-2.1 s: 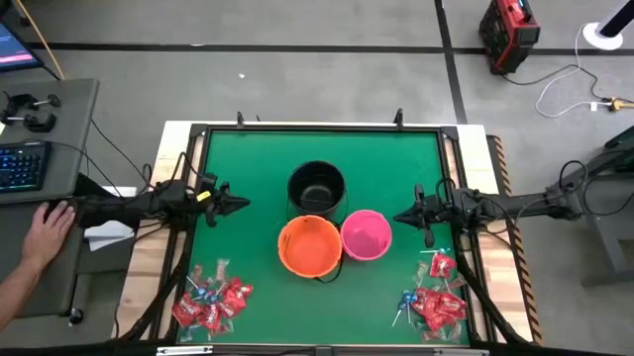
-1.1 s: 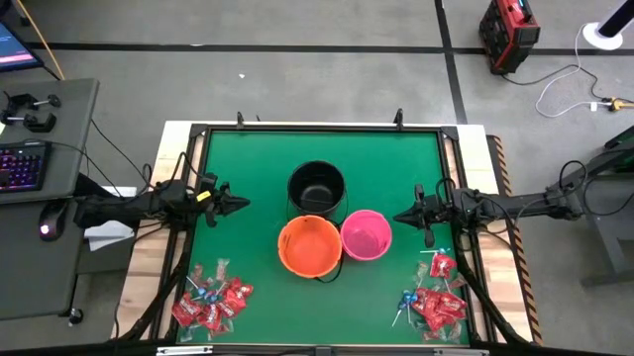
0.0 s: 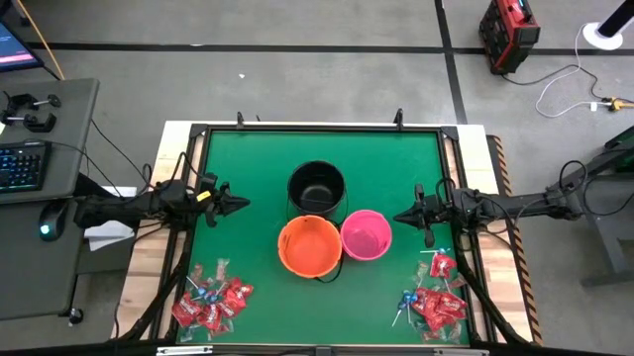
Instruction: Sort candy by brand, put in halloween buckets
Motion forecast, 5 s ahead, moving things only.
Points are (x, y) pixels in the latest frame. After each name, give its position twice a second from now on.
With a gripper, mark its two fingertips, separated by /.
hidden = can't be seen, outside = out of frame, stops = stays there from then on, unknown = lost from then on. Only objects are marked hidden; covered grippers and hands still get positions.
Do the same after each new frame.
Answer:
clear-wrapped candy: (421, 271) (421, 271) (421, 271) (421, 271) (421, 271) (421, 271) hidden hidden hidden (396, 241) (372, 232)
robot's right gripper: (393, 219)/(393, 219) (393, 219)/(393, 219) (393, 219)/(393, 219) (393, 217)/(393, 217) (422, 173)/(422, 173) (423, 252)/(423, 248) (423, 274)/(434, 271) (415, 277)/(427, 277) (417, 277)/(424, 276) (412, 258)/(412, 257) (364, 239)/(364, 238)

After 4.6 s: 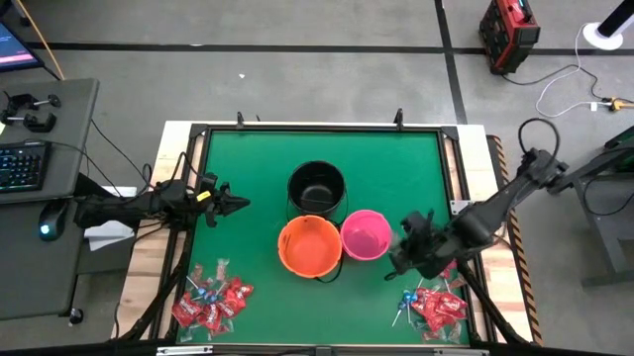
clear-wrapped candy: (396, 241) (366, 229) hidden (360, 239) stops
clear-wrapped candy: (435, 290) (435, 290) (435, 290) (435, 290) hidden hidden hidden hidden hidden hidden (381, 232)
blue lollipop: (415, 293) (415, 293) (415, 293) (415, 293) (415, 293) (411, 288) (409, 284) stops
robot's right gripper: (390, 248)/(391, 248) (367, 240)/(367, 239) (364, 244)/(371, 238) (392, 287)/(400, 278) (437, 291)/(450, 288) (429, 286)/(441, 286) (435, 279)/(436, 279) (432, 258)/(432, 258) (419, 267)/(420, 266) (414, 255)/(415, 255) (384, 227)/(384, 227)

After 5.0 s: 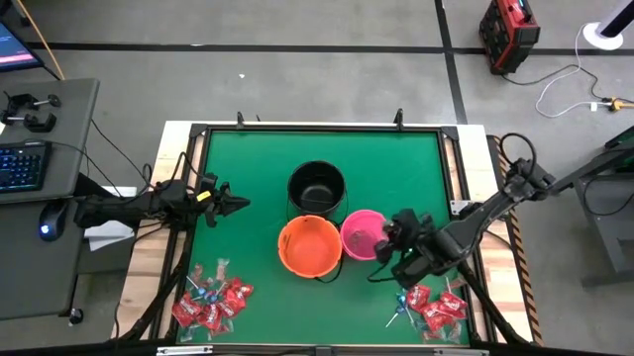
clear-wrapped candy: (381, 232) hidden (365, 239) stops
clear-wrapped candy: (457, 283) (457, 283) (457, 283) (457, 283) hidden hidden hidden hidden hidden (364, 246) (364, 246)
robot's left gripper: (250, 203)/(250, 203) (250, 203)/(250, 203) (250, 203)/(250, 203) (250, 203)/(250, 203) (250, 203)/(250, 203) (250, 203)/(250, 203) (250, 203)/(250, 203) (250, 203)/(250, 203) (248, 199)/(248, 199) (245, 197)/(244, 197) (214, 258)/(217, 263)
robot's right gripper: (384, 227)/(384, 227) (367, 237)/(375, 231) (429, 263)/(441, 259) (454, 289)/(463, 281) (454, 284)/(460, 274) (459, 279)/(461, 275) (418, 251)/(418, 250) (368, 234)/(369, 232) (361, 237)/(369, 227) (395, 205)/(407, 196) (401, 197)/(413, 187)

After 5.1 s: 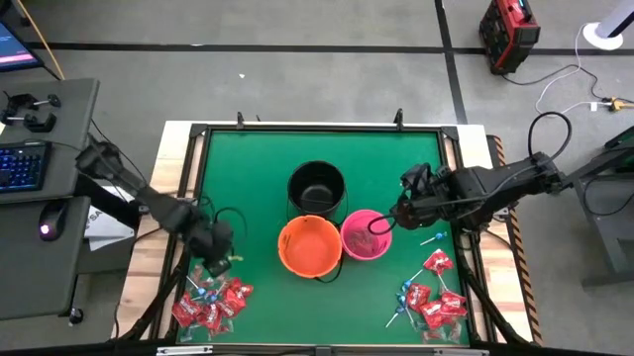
clear-wrapped candy: hidden hidden hidden hidden hidden (349, 222) (364, 233) (366, 235) stops
robot's left gripper: (213, 261)/(217, 266) (215, 267)/(221, 272) (219, 266)/(224, 271) (225, 258)/(225, 259) (287, 229)/(287, 229) (352, 225)/(352, 225) (360, 233)/(361, 236) (353, 211)/(354, 224) (368, 224)/(367, 237) (328, 221)/(329, 233) (217, 265)/(226, 274)
robot's right gripper: (401, 196)/(413, 186) (401, 196)/(412, 186) (399, 197)/(411, 186) (400, 197)/(411, 186) (403, 184)/(416, 175) (398, 181)/(411, 173) (397, 181)/(410, 173) (397, 178)/(410, 170) (390, 190)/(401, 182) (389, 200)/(400, 191) (388, 190)/(399, 181)

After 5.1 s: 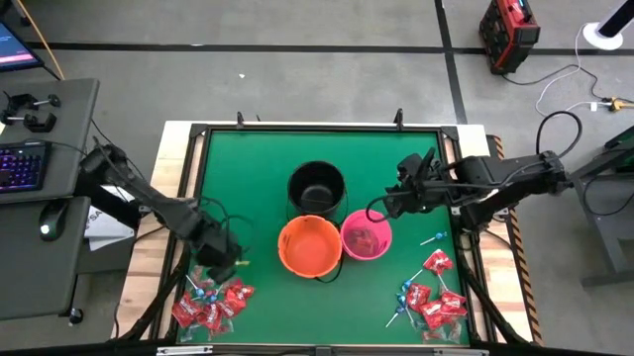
clear-wrapped candy: (196, 275) (196, 275) (195, 277) hidden hidden (355, 229) (363, 238) stops
robot's left gripper: (207, 267)/(216, 277) (194, 265)/(202, 275) (196, 267)/(201, 276) (212, 260)/(212, 260) (300, 220)/(300, 220) (359, 224)/(359, 224) (360, 227)/(361, 236) (354, 214)/(354, 232) (273, 211)/(278, 226) (207, 272)/(214, 284) (208, 275)/(214, 289)
robot's right gripper: (387, 189)/(398, 180) (386, 187)/(397, 178) (383, 185)/(395, 176) (383, 182)/(395, 174) (376, 174)/(389, 166) (377, 167)/(390, 159) (377, 167)/(390, 160) (379, 169)/(391, 161) (385, 189)/(396, 180) stops

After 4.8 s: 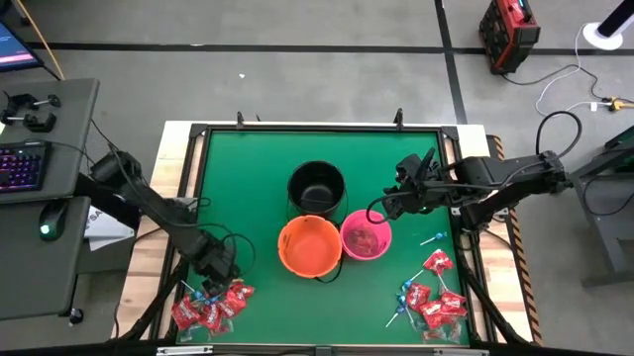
clear-wrapped candy: hidden hidden hidden hidden (305, 209) (342, 214) (364, 231) (364, 240) stops
robot's left gripper: (204, 271)/(211, 284) (206, 277)/(210, 291) (212, 277)/(211, 291) (212, 281)/(212, 281) (275, 229)/(275, 229) (343, 217)/(343, 217) (365, 224)/(365, 226) (364, 225)/(365, 238) (296, 225)/(297, 238) (226, 293)/(227, 306) (221, 334)/(219, 351)
robot's right gripper: (385, 189)/(396, 180) (385, 187)/(396, 178) (385, 186)/(396, 177) (385, 183)/(397, 174) (384, 175)/(397, 168) (383, 175)/(396, 168) (382, 174)/(395, 168) (383, 175)/(396, 168) (385, 179)/(398, 172) stops

